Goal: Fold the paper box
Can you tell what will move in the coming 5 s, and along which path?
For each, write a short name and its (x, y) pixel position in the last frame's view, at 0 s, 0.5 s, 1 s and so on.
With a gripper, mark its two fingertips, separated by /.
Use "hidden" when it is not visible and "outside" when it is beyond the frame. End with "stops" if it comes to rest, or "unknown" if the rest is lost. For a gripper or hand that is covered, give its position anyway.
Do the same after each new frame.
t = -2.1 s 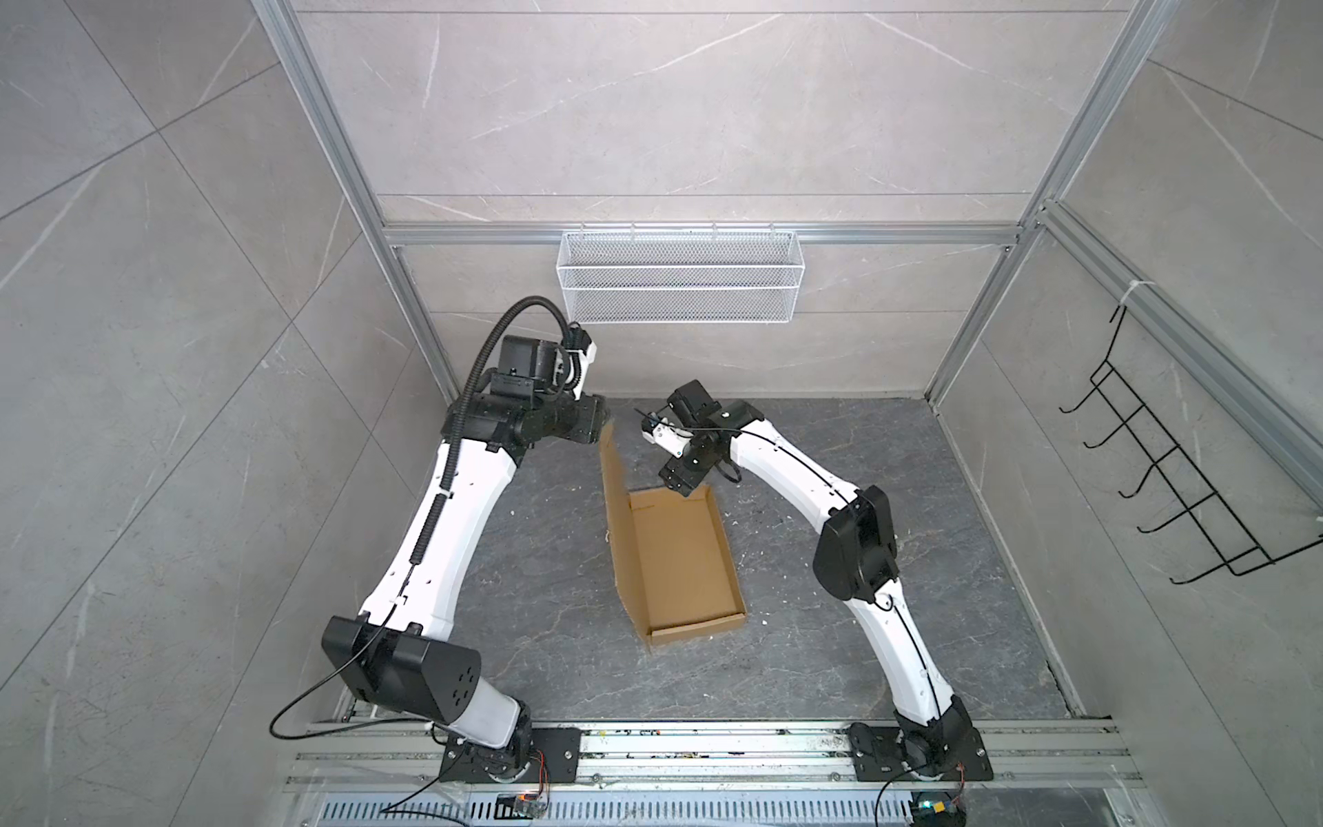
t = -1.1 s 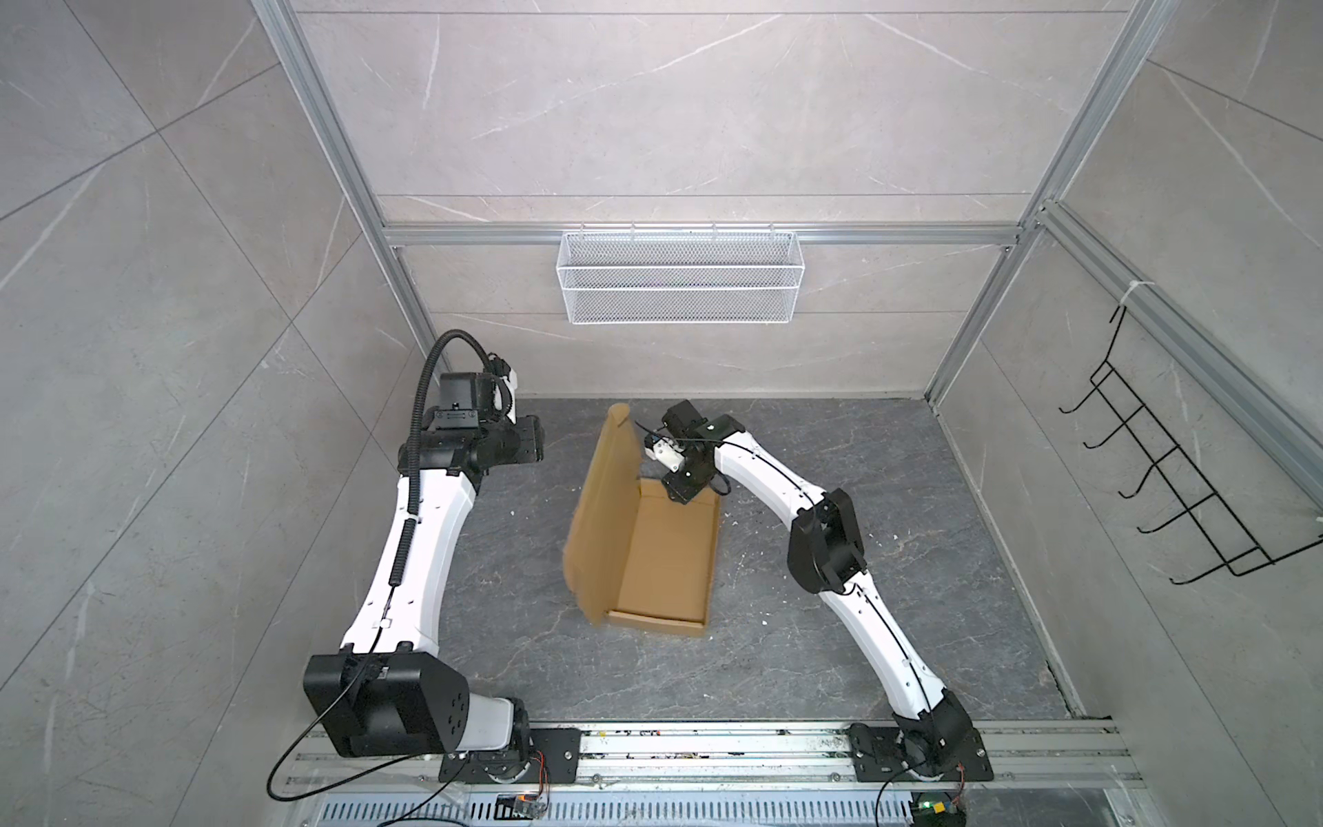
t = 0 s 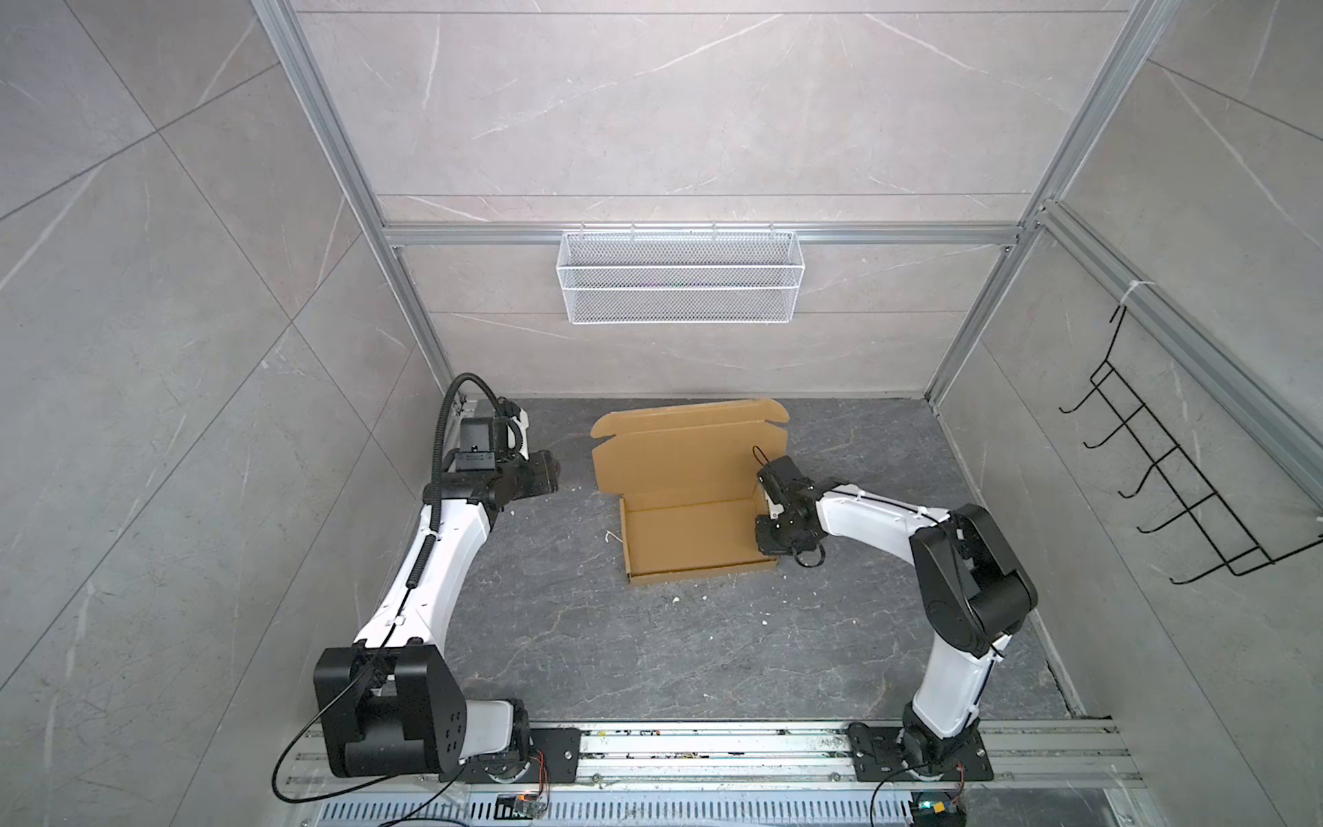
brown cardboard box: (692, 490) (714, 500) (716, 504) (717, 509) stops
left gripper: (556, 463)/(556, 482) (571, 473)/(570, 490) (602, 495)/(600, 511) (631, 515)/(629, 532) (643, 526)/(639, 540) (648, 536)/(643, 551) (649, 545)/(645, 560) (642, 536)/(638, 552) (602, 479)/(600, 494) (614, 473)/(611, 488) (631, 462)/(627, 481)
right gripper: (761, 538)/(771, 548) (776, 554)/(786, 564) (781, 544)/(789, 555) (785, 536)/(792, 546) (784, 544)/(792, 554) (785, 552)/(793, 560) (783, 559)/(792, 567) (785, 533)/(793, 546) (809, 471)/(818, 490) (791, 470)/(811, 490) (787, 469)/(809, 490)

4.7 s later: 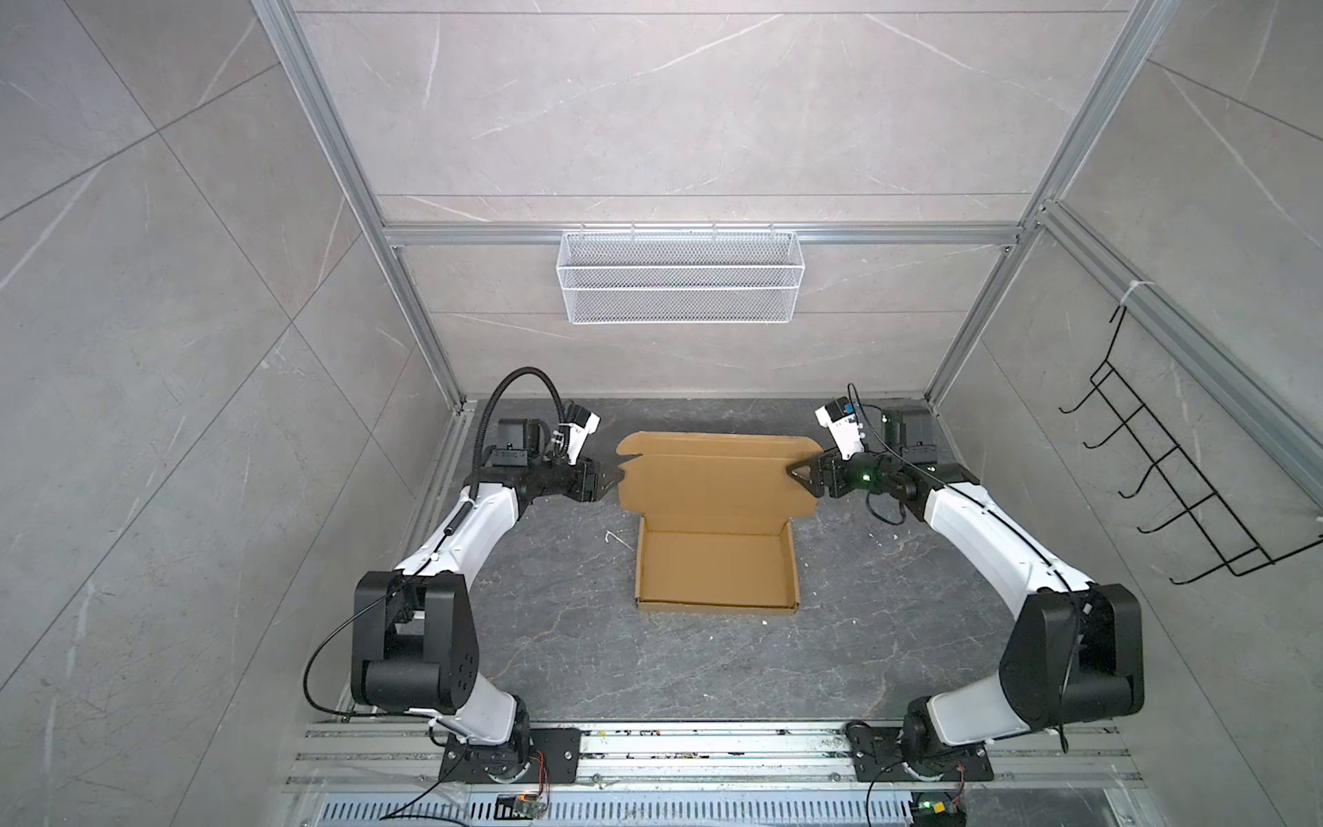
brown cardboard box: (719, 519) (719, 519) (719, 517) (717, 517) (714, 517) (711, 517) (701, 516) (695, 517) (691, 519) stops
left gripper: (618, 471)/(614, 486) (637, 458)/(633, 479) (642, 452)/(642, 476) (641, 457)/(639, 480) (639, 464)/(635, 485) (637, 471)/(631, 490) (629, 473)/(626, 491) (625, 474)/(623, 493) (621, 476)/(619, 495) stops
right gripper: (786, 469)/(808, 490) (787, 469)/(810, 490) (791, 471)/(812, 492) (793, 470)/(808, 492) (794, 467)/(802, 492) (796, 465)/(796, 492) (784, 483)/(788, 499) (778, 487)/(783, 503) (775, 494)/(781, 511) (771, 499)/(777, 515) (761, 510)/(765, 526)

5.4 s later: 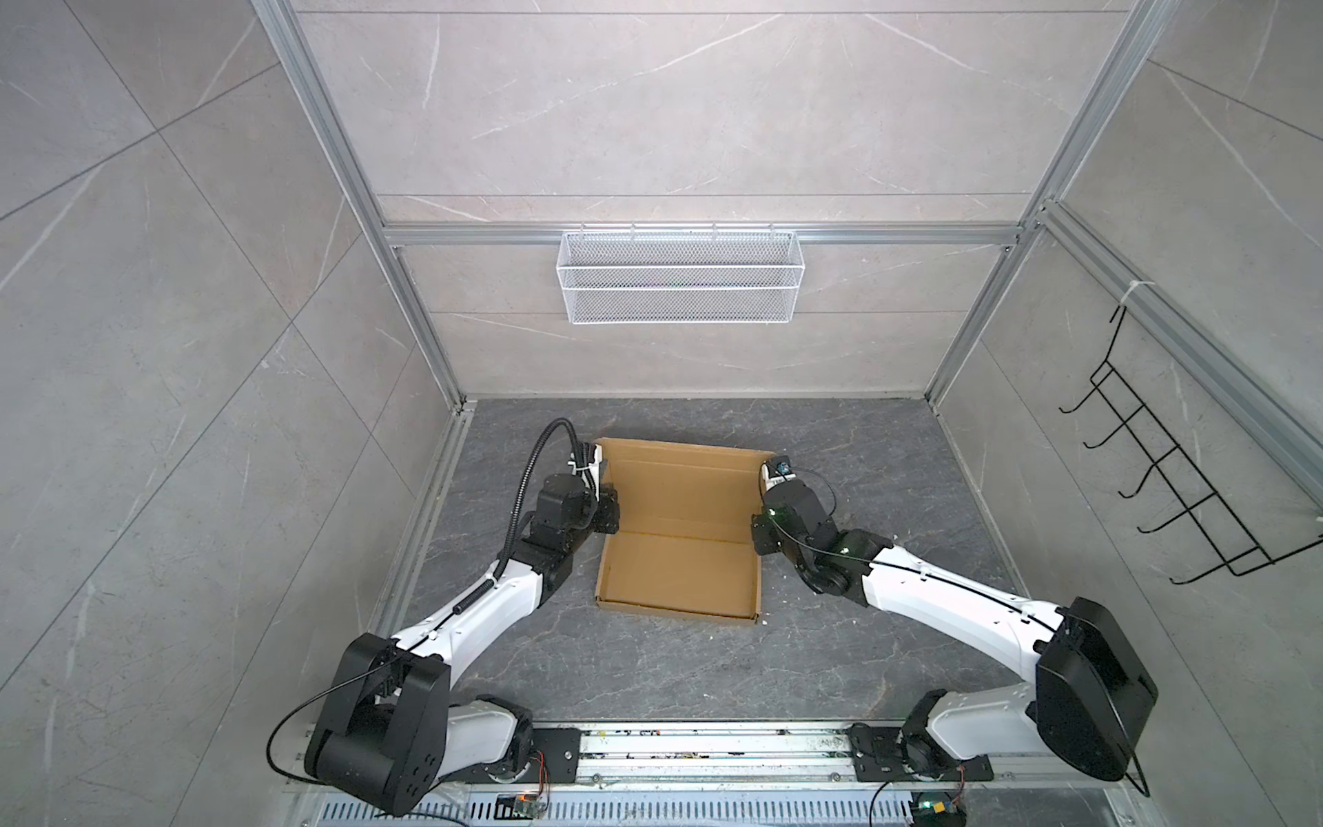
brown cardboard box: (682, 529) (680, 538) (678, 546) (680, 555) stops
left gripper: (616, 490)/(616, 509) (614, 500)/(616, 519) (610, 511)/(614, 529) (606, 523)/(611, 541) (604, 528)/(608, 547) (605, 530)/(609, 548) (607, 531)/(612, 549) stops
right gripper: (755, 515)/(759, 531) (750, 527)/(755, 544) (747, 541)/(755, 554) (743, 560)/(753, 569) (740, 574)/(751, 583) (745, 574)/(755, 584) (751, 569)/(762, 583) (757, 565)/(768, 581) stops

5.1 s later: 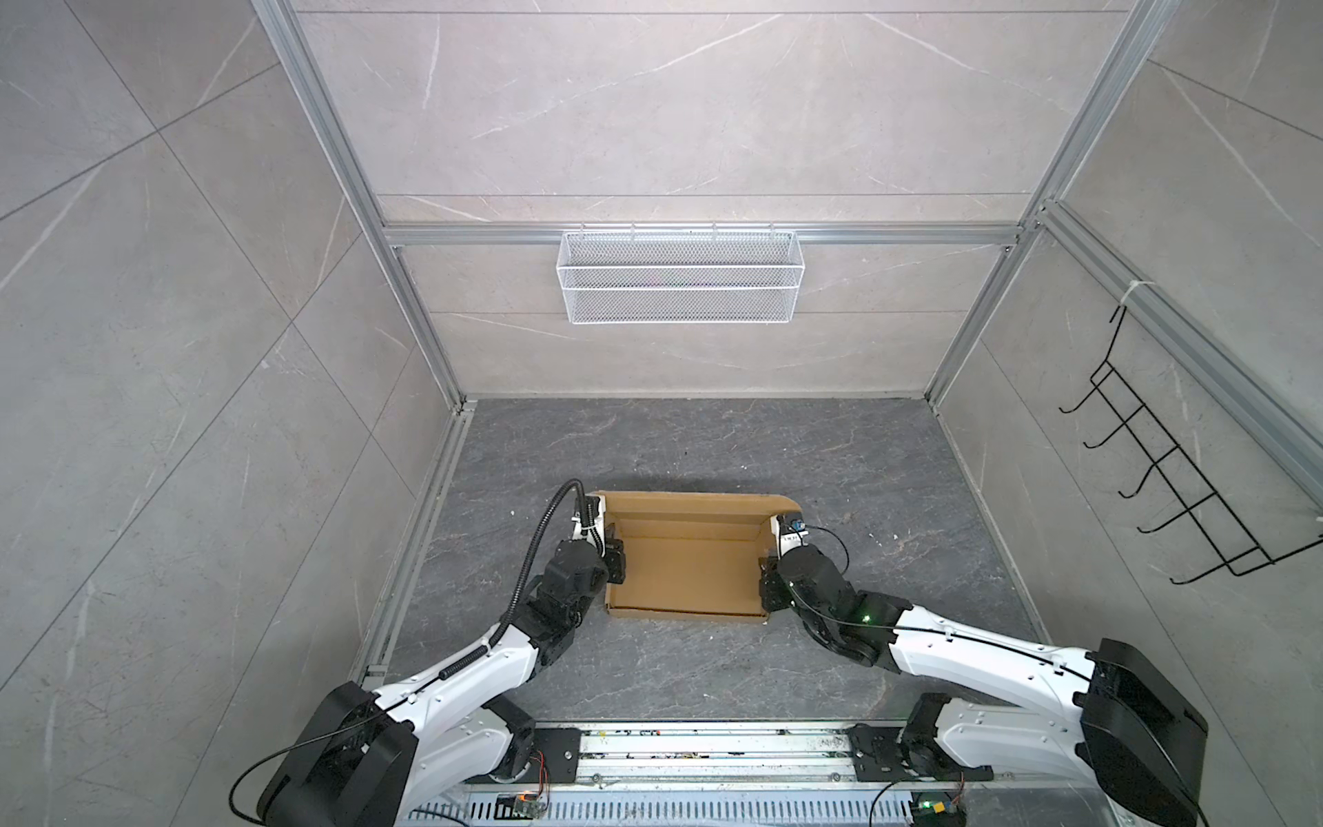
left gripper: (616, 531)/(622, 550) (615, 531)/(621, 550) (614, 531)/(621, 550) (614, 535)/(620, 554) (614, 546)/(619, 563) (615, 551)/(619, 567) (616, 553)/(620, 569) (615, 555)/(620, 572) (614, 558)/(618, 574) (612, 560)/(616, 577) (597, 571)/(604, 585)
right gripper: (761, 560)/(765, 581) (760, 556)/(763, 578) (759, 552)/(761, 574) (759, 554)/(761, 575) (760, 563)/(764, 584) (765, 575)/(773, 595) (774, 564)/(785, 586) (762, 535)/(776, 560) (741, 545)/(758, 565) (719, 554)/(740, 571) (717, 554)/(738, 571)

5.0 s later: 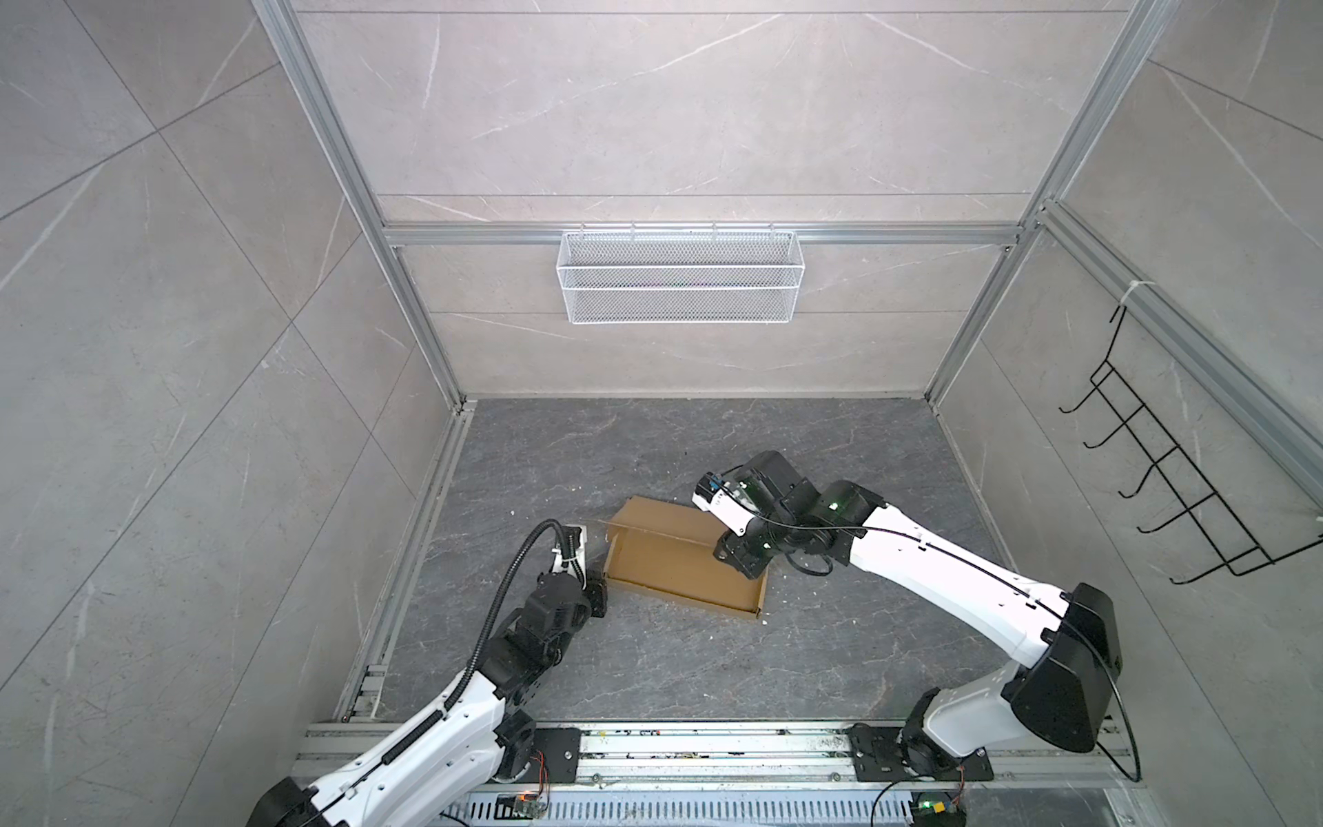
left gripper: (597, 571)/(604, 585) (571, 552)/(579, 566) (590, 523)/(595, 540) (627, 496)/(621, 514) (636, 514)/(631, 531) (632, 531)/(625, 546) (628, 538)/(621, 553) (626, 540)/(620, 554) (624, 540)/(618, 555) (619, 534)/(613, 550) (624, 520)/(616, 536)
right gripper: (717, 554)/(738, 571) (713, 577)/(734, 593) (700, 601)/(721, 617) (707, 592)/(725, 609) (747, 571)/(754, 591) (746, 581)/(753, 600) (750, 582)/(757, 601) (750, 579)/(758, 598) (751, 577)/(760, 595) (754, 565)/(767, 580) (760, 555)/(779, 571)

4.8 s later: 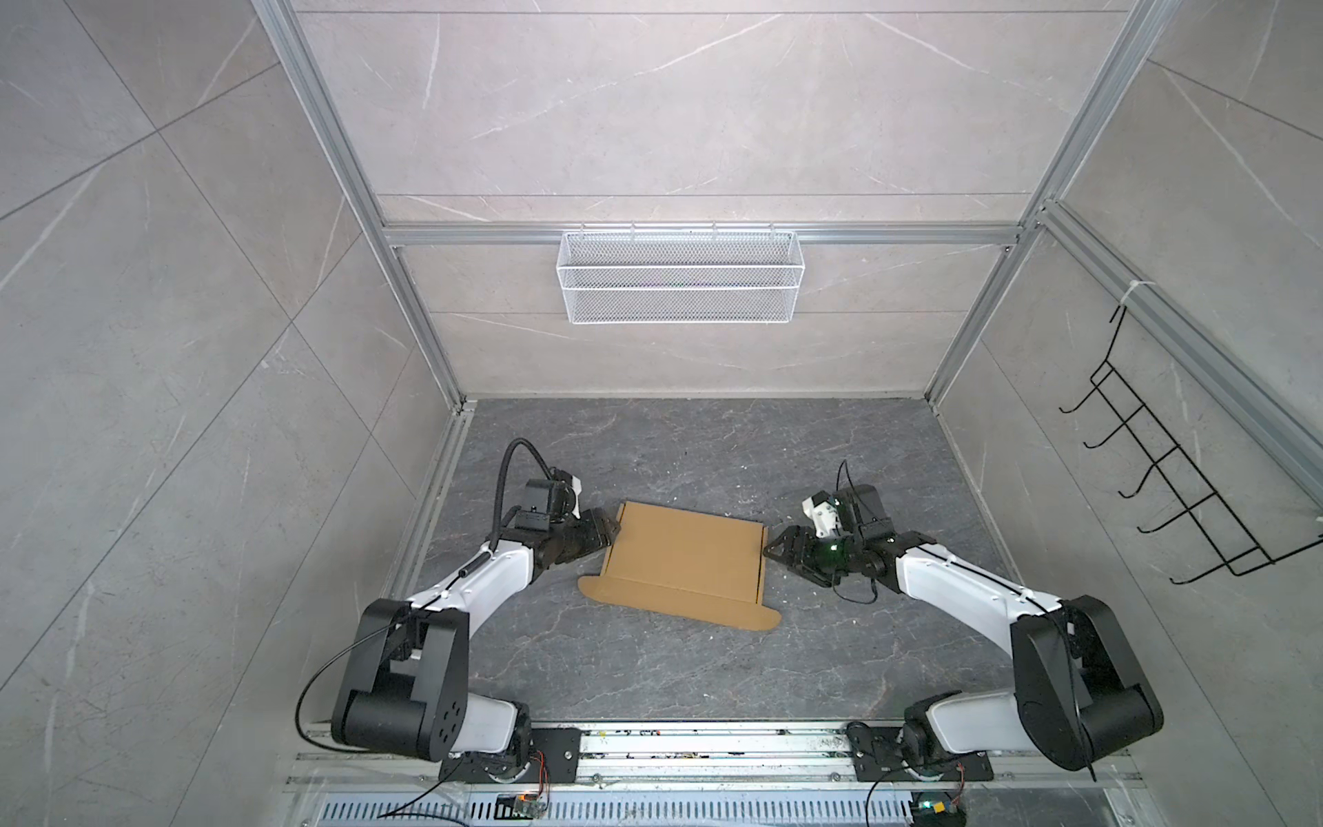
brown cardboard box: (684, 564) (684, 564) (684, 558) (684, 553) (683, 552) (676, 549) (674, 543) (674, 539) stops
left gripper: (618, 523)/(612, 540) (633, 515)/(622, 531) (622, 519)/(614, 533) (619, 519)/(610, 533) (616, 517)/(608, 532) (611, 515)/(603, 530) (636, 505)/(623, 531) (666, 537)/(673, 568) (674, 542)/(688, 572) (675, 530)/(688, 560) (673, 522)/(687, 552)
right gripper: (763, 548)/(779, 560) (757, 566)/(779, 587) (752, 566)/(775, 591) (746, 560)/(770, 583) (733, 557)/(766, 578) (730, 553)/(767, 575) (731, 549)/(769, 581) (733, 542)/(761, 577) (734, 537)/(757, 572) (737, 529)/(757, 564) (738, 524)/(753, 559)

